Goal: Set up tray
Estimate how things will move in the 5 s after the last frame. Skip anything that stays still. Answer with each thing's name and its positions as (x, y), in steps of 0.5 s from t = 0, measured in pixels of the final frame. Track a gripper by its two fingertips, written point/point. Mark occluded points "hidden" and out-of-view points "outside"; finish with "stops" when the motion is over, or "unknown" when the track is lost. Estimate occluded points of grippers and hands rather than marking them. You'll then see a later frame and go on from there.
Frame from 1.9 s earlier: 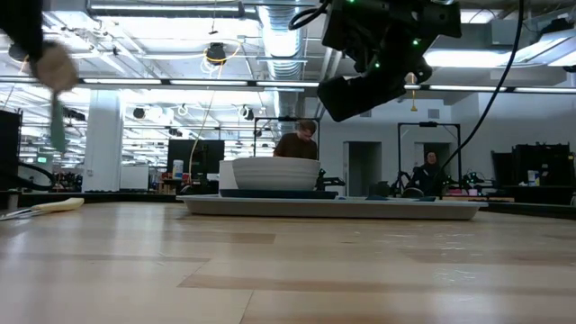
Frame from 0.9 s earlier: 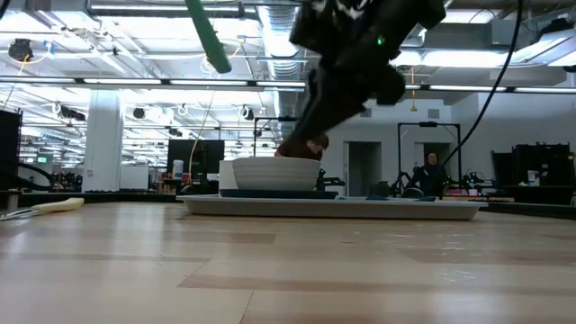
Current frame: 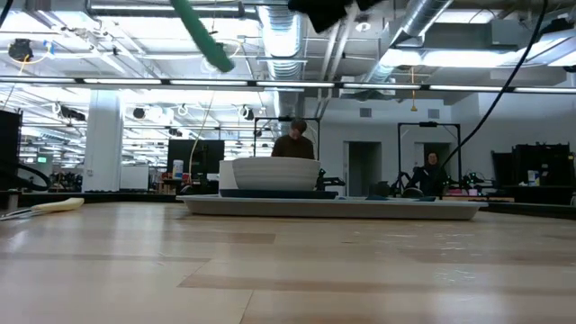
green-handled utensil: (182, 7) (207, 5) (229, 4) (261, 4) (266, 4) (267, 4) (271, 4) (260, 8) (246, 34) (313, 116) (357, 135)
robot's left gripper: outside outside outside outside outside outside outside outside outside (228, 3)/outside (217, 83)/(212, 75)
robot's right gripper: (303, 1)/(292, 11) outside outside/(230, 2) outside/(231, 2) outside/(232, 1) outside outside outside (242, 36)/(243, 42) (313, 132)/(316, 132) (359, 137)/(364, 137)

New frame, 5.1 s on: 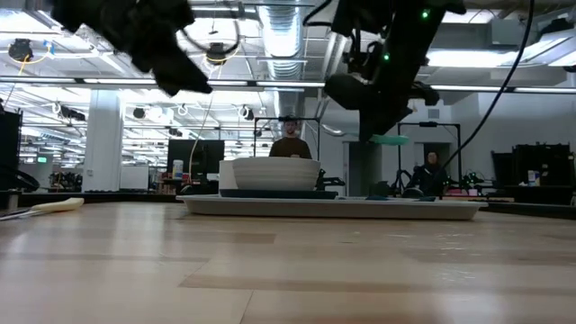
green-handled utensil: (364, 136) (360, 154) (356, 173) (353, 187) (355, 190) (358, 194) stops
robot's left gripper: (212, 88)/(208, 80) (180, 141)/(174, 137) (175, 154)/(170, 152) (169, 157)/(162, 154) (169, 156)/(162, 154) (168, 155)/(161, 152) (168, 155)/(161, 152) (168, 155)/(161, 152) (168, 156)/(160, 153) (163, 161)/(155, 160) (148, 173)/(146, 170)
robot's right gripper: (363, 140)/(367, 139) (353, 159)/(358, 160) (344, 170)/(349, 171) (348, 189)/(353, 190) (352, 190)/(357, 191) (353, 197)/(358, 198) (352, 197)/(359, 198) (350, 196)/(361, 198) (358, 182)/(369, 183) (365, 118)/(375, 119) (361, 100)/(369, 99)

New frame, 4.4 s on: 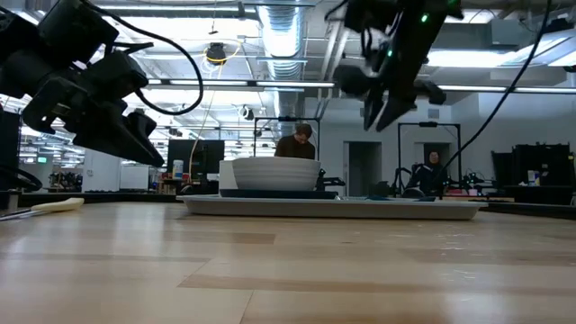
yellow-handled knife: (38, 210) (38, 210) (38, 210) (38, 210) (38, 210) (38, 210) (40, 210) (42, 210) (48, 209) (56, 208) (79, 212)
robot's left gripper: (164, 161)/(155, 160) (160, 169)/(156, 165) (95, 146)/(101, 143) (78, 165)/(86, 165) (78, 173)/(89, 175) (51, 193)/(64, 198) (62, 201)/(75, 205) (65, 214)/(77, 220) (92, 210)/(95, 212) (111, 201)/(113, 202) (155, 178)/(155, 178)
robot's right gripper: (366, 128)/(376, 129) (361, 102)/(369, 101) (364, 100)/(372, 98) (367, 99)/(375, 98) (376, 115)/(383, 112) (382, 126)/(389, 122) stops

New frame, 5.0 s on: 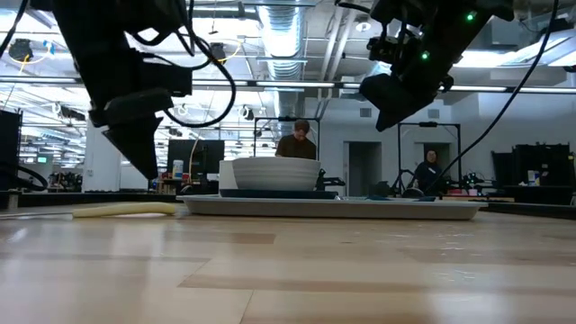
yellow-handled knife: (79, 212) (83, 212) (86, 212) (89, 212) (90, 212) (97, 207) (129, 178) (164, 146) (186, 123) stops
robot's left gripper: (155, 178)/(155, 178) (151, 178)/(153, 179) (137, 192)/(140, 196) (132, 216)/(135, 218) (133, 216)/(136, 218) (139, 213)/(140, 213) (167, 181)/(167, 182) (217, 129)/(216, 130) (224, 119)/(223, 120) stops
robot's right gripper: (378, 128)/(385, 125) (378, 128)/(385, 125) (378, 132)/(385, 129) (377, 131)/(384, 128) (376, 131)/(383, 128) (376, 130)/(382, 128) (375, 134)/(381, 131) (352, 132)/(355, 130) (298, 67)/(298, 70) (275, 54)/(275, 58) (237, 85)/(240, 86)

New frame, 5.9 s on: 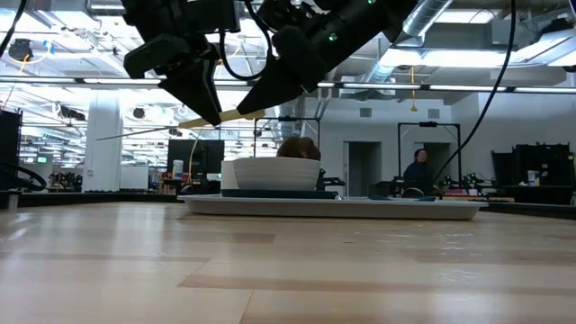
yellow-handled knife: (183, 125) (185, 124) (186, 124) (185, 124) (190, 129) (198, 124) (205, 111) (234, 78) (292, 71) (343, 89) (377, 109)
robot's left gripper: (222, 120)/(220, 122) (225, 118)/(224, 120) (226, 118)/(224, 119) (225, 118)/(224, 120) (225, 119)/(222, 121) (210, 100)/(207, 102) (198, 33)/(199, 35) (165, 33)/(167, 34) (167, 83)/(169, 83) (173, 52)/(172, 48) (171, 69)/(167, 65)
robot's right gripper: (241, 114)/(246, 113) (243, 115)/(246, 114) (248, 122)/(250, 121) (247, 121)/(249, 120) (249, 123)/(251, 123) (258, 132)/(259, 131) (261, 129)/(261, 129) (284, 71)/(285, 72) (319, 48)/(321, 51) (365, 83)/(370, 84) (401, 89)/(408, 89)

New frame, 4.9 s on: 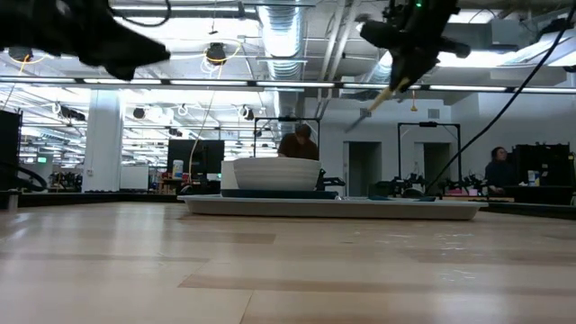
yellow-handled knife: (376, 104) (382, 126) (388, 148) (394, 170) (394, 186) (392, 184) (393, 182) (398, 189) (398, 199) stops
robot's left gripper: (170, 52)/(166, 47) (171, 94)/(169, 91) (175, 91)/(171, 88) (176, 97)/(173, 94) (175, 100)/(172, 97) (175, 99)/(172, 97) (175, 99)/(172, 97) (174, 96)/(170, 93) stops
robot's right gripper: (391, 87)/(397, 88) (418, 97)/(425, 97) (411, 139)/(419, 141) (398, 164)/(405, 167) (398, 182)/(406, 184) (396, 180)/(403, 183) (395, 177)/(402, 179) (397, 183)/(405, 185) (400, 204)/(411, 206) (399, 207)/(414, 209) (395, 202)/(421, 205)

